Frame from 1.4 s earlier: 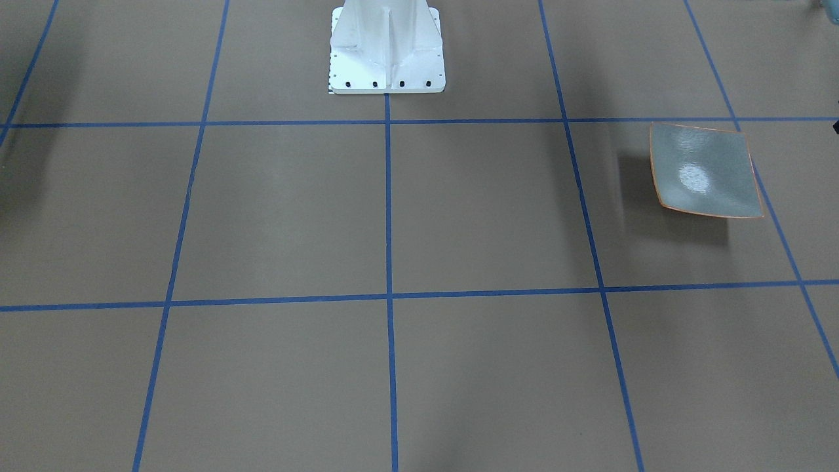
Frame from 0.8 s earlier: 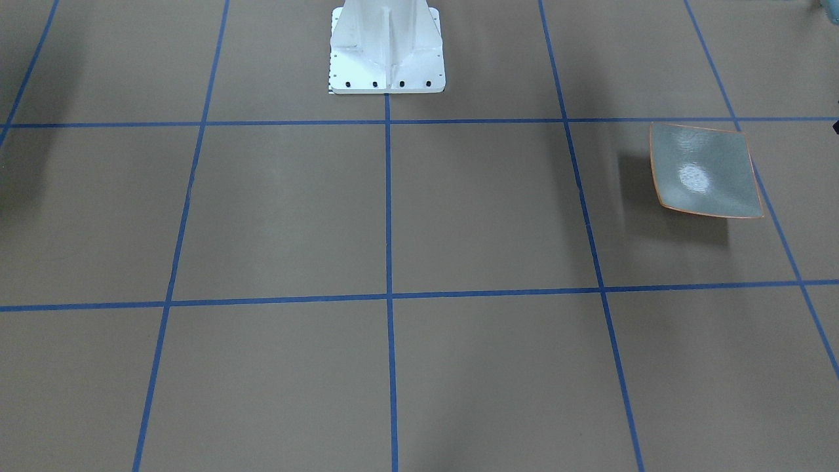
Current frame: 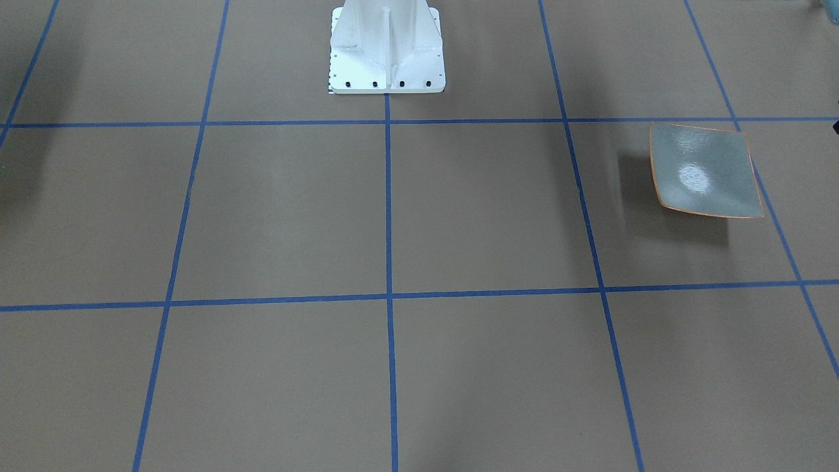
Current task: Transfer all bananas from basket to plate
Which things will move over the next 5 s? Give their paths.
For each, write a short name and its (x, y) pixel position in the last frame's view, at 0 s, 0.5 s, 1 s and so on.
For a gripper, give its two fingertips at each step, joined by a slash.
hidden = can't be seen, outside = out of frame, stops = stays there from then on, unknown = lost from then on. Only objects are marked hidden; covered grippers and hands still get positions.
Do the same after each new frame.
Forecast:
yellow banana with dark tip: hidden hidden hidden hidden hidden hidden hidden hidden (138, 245) (229, 219) (285, 199)
robot's left gripper: outside/(836, 133) outside/(836, 132) outside/(836, 132) outside/(836, 133) outside/(836, 133) outside/(834, 133) outside/(814, 140) (771, 161)/(737, 157) (640, 168)/(602, 167) (497, 174)/(453, 177) (425, 178)/(379, 180)
robot's right gripper: outside outside outside outside outside outside outside (71, 208)/(50, 213) (159, 201)/(140, 204) (247, 179)/(226, 182) (316, 149)/(295, 153)

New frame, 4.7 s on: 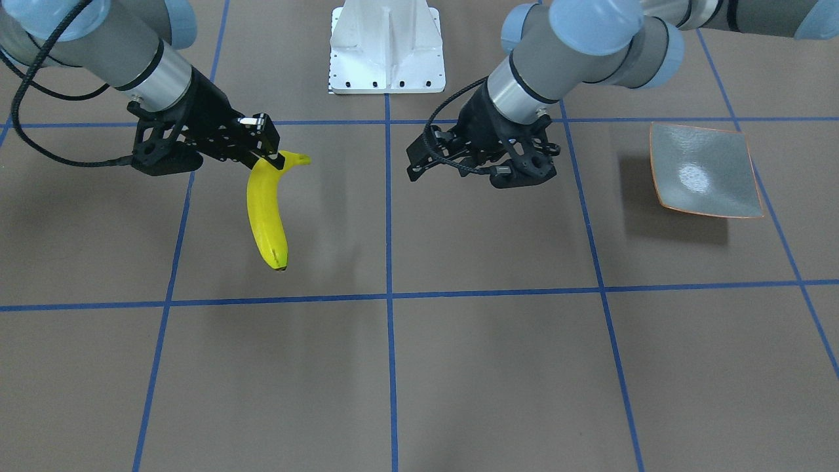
yellow banana with dark tip: (266, 208) (298, 192) (330, 177) (340, 169) (344, 163) (347, 157) (349, 156) (397, 160) (470, 166) (579, 171) (704, 175)
robot's left gripper: (462, 174)/(416, 177) (413, 179)/(366, 181) (391, 177)/(343, 177) (379, 174)/(330, 174) (373, 176)/(330, 175) (359, 177)/(340, 177) (360, 176)/(341, 176) (375, 174)/(357, 174) (459, 184)/(444, 184) (619, 190)/(605, 190) (731, 190)/(716, 190)
robot's right gripper: (280, 166)/(260, 169) (331, 141)/(311, 145) (347, 131)/(327, 136) (355, 122)/(335, 128) (358, 113)/(338, 120) (359, 114)/(339, 120) (359, 115)/(338, 121) (359, 108)/(313, 122) (298, 137)/(253, 145) (226, 168)/(181, 170) (171, 183)/(125, 183)

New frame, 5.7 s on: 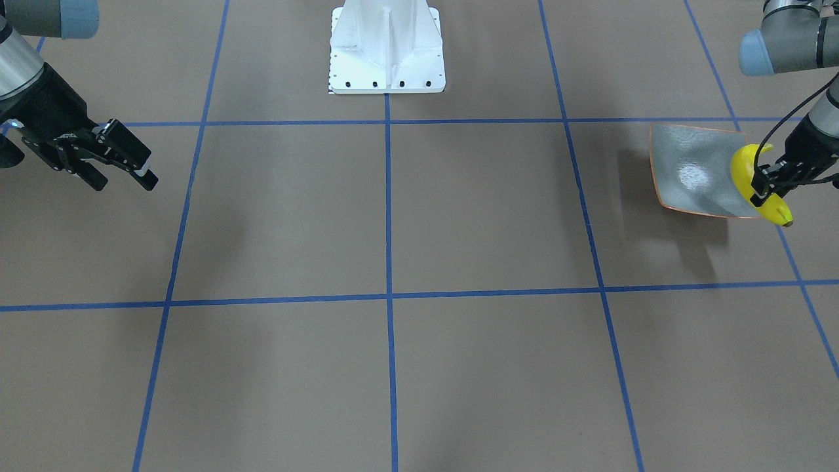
yellow banana with dark tip: (758, 182) (750, 180) (742, 177) (724, 178) (708, 178) stops
robot's left gripper: (770, 201)/(754, 204) (765, 200)/(749, 204) (756, 195)/(741, 198) (752, 192)/(735, 196) (757, 189)/(726, 195) (735, 182)/(705, 185) (711, 183)/(680, 186) (698, 182)/(666, 186) stops
robot's right gripper: (154, 187)/(106, 188) (152, 187)/(105, 188) (152, 187)/(105, 187) (153, 187)/(106, 187) (154, 186)/(107, 187) (124, 180)/(77, 180) (38, 171)/outside outside outside outside outside

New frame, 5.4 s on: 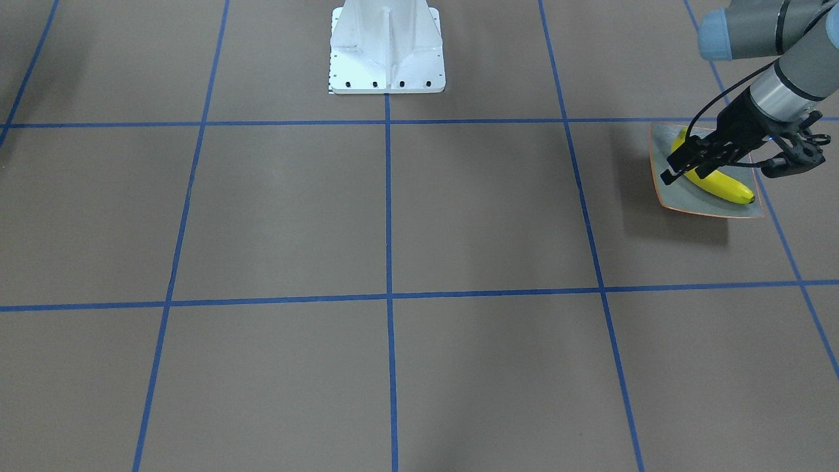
yellow banana: hidden hidden hidden hidden hidden hidden (139, 245) (203, 222) (267, 199) (323, 180) (328, 182)
robot's left gripper: (696, 177)/(664, 182) (695, 176)/(663, 181) (695, 176)/(663, 181) (695, 176)/(662, 181) (683, 183)/(652, 189) (596, 203)/(565, 211) (469, 194)/(432, 202) (391, 202)/(350, 209) (363, 215)/(321, 222) (354, 212)/(314, 219) (344, 211)/(317, 216)
robot's right gripper: outside outside outside outside outside (18, 200)/outside (169, 200)/(152, 203) (289, 167)/(271, 171) (320, 139)/(303, 146) (332, 133)/(314, 141) (336, 139)/(318, 147)

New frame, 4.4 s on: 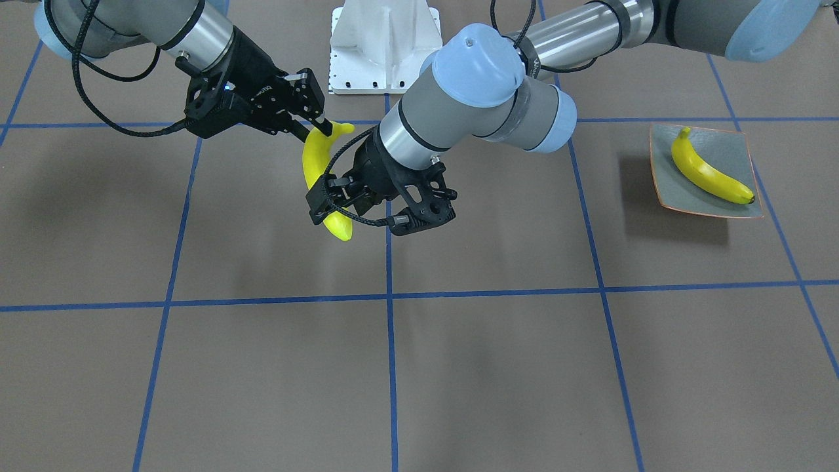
yellow banana: (323, 180) (328, 182) (333, 184) (364, 188) (483, 197) (601, 205) (674, 206) (693, 197) (712, 189) (713, 181) (705, 175)
robot's left gripper: (355, 212)/(314, 219) (346, 211)/(316, 216) (339, 209)/(318, 213) (358, 215)/(338, 220) (502, 225)/(488, 232) (644, 231)/(635, 242) (706, 214)/(696, 226) (732, 203)/(724, 217) (741, 201)/(734, 217) (734, 198)/(726, 213) (727, 187)/(719, 201)
robot's right gripper: (331, 133)/(313, 141) (336, 138)/(318, 146) (340, 140)/(319, 149) (306, 122)/(263, 142) (222, 144)/(182, 157) (197, 165)/(157, 172) stops

